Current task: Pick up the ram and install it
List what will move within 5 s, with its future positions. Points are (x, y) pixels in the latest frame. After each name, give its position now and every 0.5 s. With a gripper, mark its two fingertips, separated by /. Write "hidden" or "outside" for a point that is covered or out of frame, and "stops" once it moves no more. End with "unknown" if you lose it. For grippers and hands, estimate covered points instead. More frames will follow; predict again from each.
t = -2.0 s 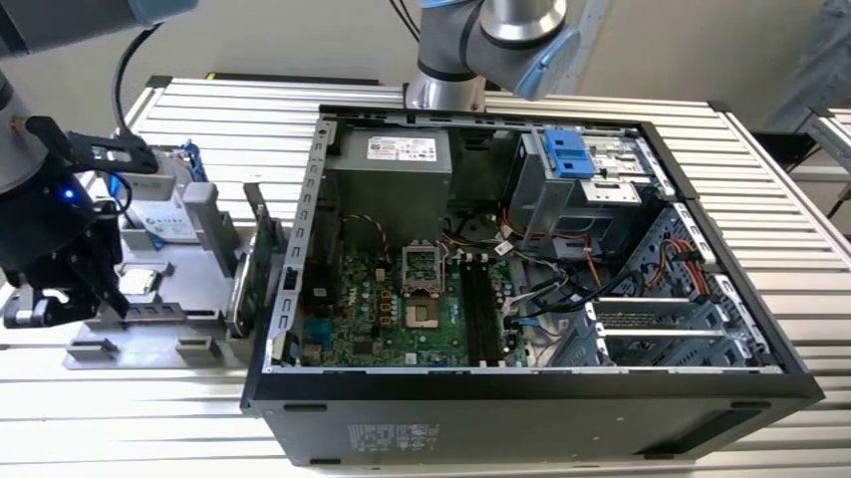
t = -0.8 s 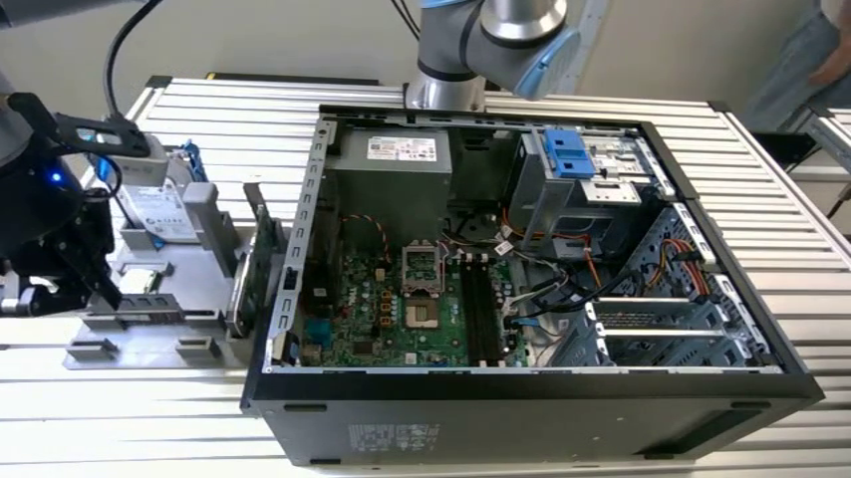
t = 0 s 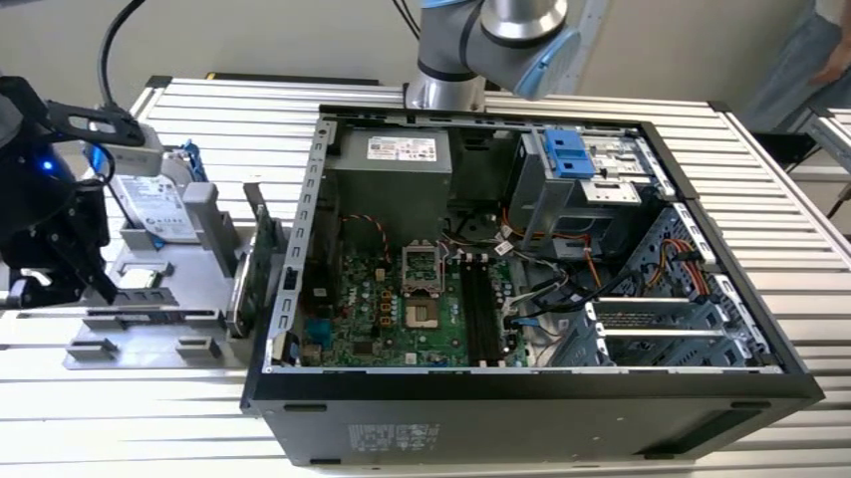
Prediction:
RAM stick: (102, 297) (98, 293) (95, 290) (92, 286) (89, 283) (85, 278) (81, 274) (77, 271) (73, 266) (68, 262) (63, 257)
gripper: (103, 298)/(103, 298) (100, 294)/(100, 294) (97, 290)/(97, 290) (94, 287)/(94, 287) (91, 283)/(91, 283) (87, 279)/(87, 279) (84, 275)/(84, 275) (79, 270)/(79, 270) (75, 266)/(75, 266) (72, 261)/(72, 261) (68, 257)/(68, 257)

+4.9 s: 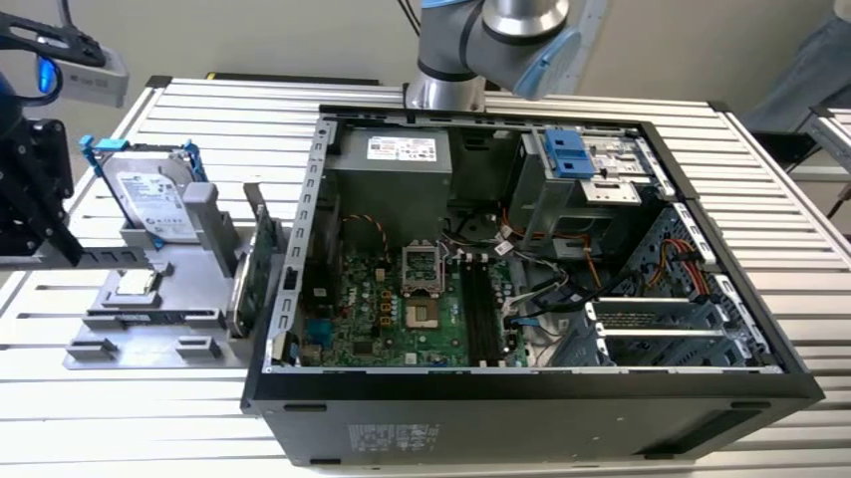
RAM stick: (64, 258) (60, 253) (56, 249) (52, 244) (47, 241) (43, 237) (40, 233) (35, 229) (29, 224) (25, 220) (23, 218)
gripper: (68, 258)/(68, 258) (64, 253)/(64, 253) (60, 248)/(60, 248) (56, 243)/(56, 243) (51, 239)/(51, 239) (48, 235)/(48, 235) (45, 233)/(45, 233) (42, 229)/(42, 229) (37, 224)/(37, 224) (33, 219)/(33, 219) (32, 217)/(32, 217)

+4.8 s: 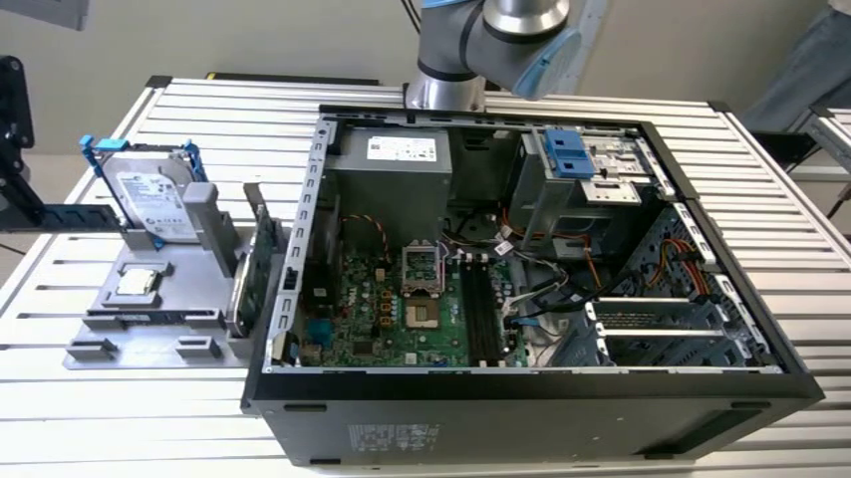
RAM stick: (23, 218) (23, 218) (28, 218) (37, 218) (45, 218) (57, 218) (70, 218) (84, 218) (99, 218) (117, 218) (134, 219)
gripper: (32, 217)/(32, 217) (31, 217)/(31, 217) (35, 217)/(35, 217) (44, 217)/(44, 217) (54, 217)/(54, 217) (67, 217)/(67, 217) (83, 217)/(83, 217) (98, 217)/(98, 217) (115, 218)/(115, 218) (133, 218)/(133, 218) (151, 218)/(151, 218)

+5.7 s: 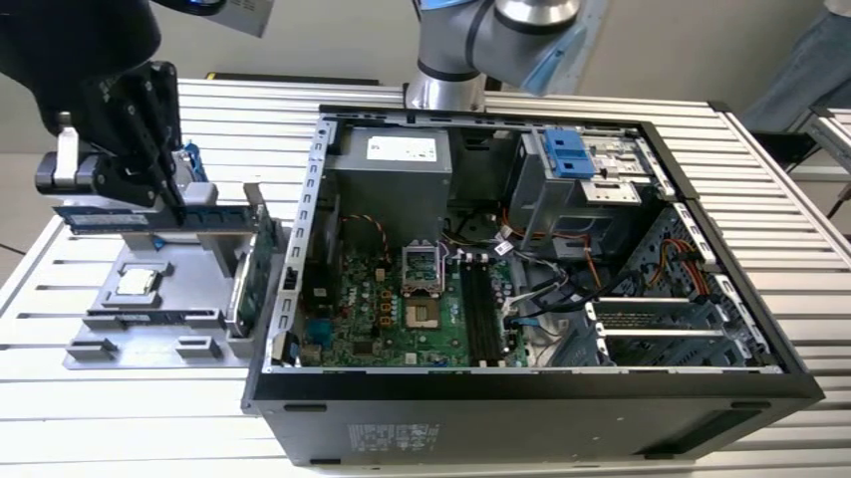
RAM stick: (158, 219) (175, 219) (192, 220) (209, 220) (226, 221) (244, 222) (263, 222) (282, 223) (300, 223) (319, 224) (338, 224)
gripper: (175, 219)/(175, 219) (192, 219)/(192, 219) (209, 219)/(209, 219) (226, 220)/(226, 220) (243, 220)/(243, 220) (261, 221)/(261, 221) (280, 221)/(280, 221) (298, 222)/(298, 222) (316, 222)/(316, 222) (333, 223)/(333, 223) (351, 223)/(351, 223)

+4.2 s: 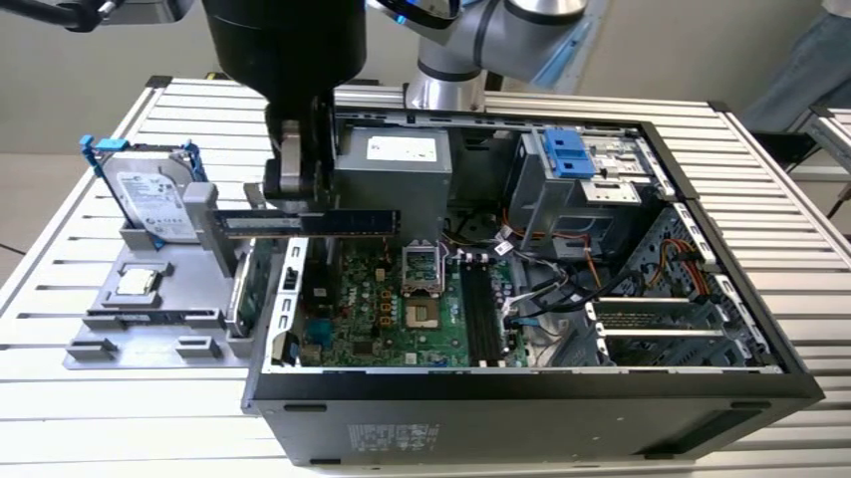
RAM stick: (307, 223) (326, 224) (345, 224) (363, 224) (381, 224) (398, 225) (414, 225) (431, 226) (449, 226) (465, 226) (481, 226)
gripper: (322, 222)/(322, 222) (340, 223)/(340, 223) (359, 223)/(359, 223) (376, 224)/(376, 224) (393, 224)/(393, 224) (410, 225)/(410, 225) (427, 225)/(427, 225) (443, 225)/(443, 225) (460, 226)/(460, 226) (476, 226)/(476, 226) (491, 227)/(491, 227)

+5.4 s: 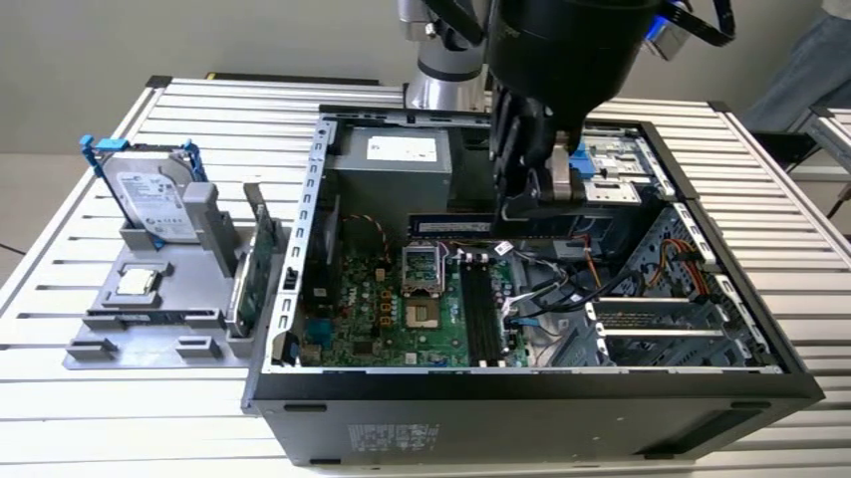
RAM stick: (493, 227) (509, 227) (521, 227) (533, 227) (543, 227) (544, 227) stops
gripper: (504, 227)/(504, 227) (521, 227)/(521, 227) (534, 228)/(534, 228) (546, 228)/(546, 228) (554, 228)/(554, 228) stops

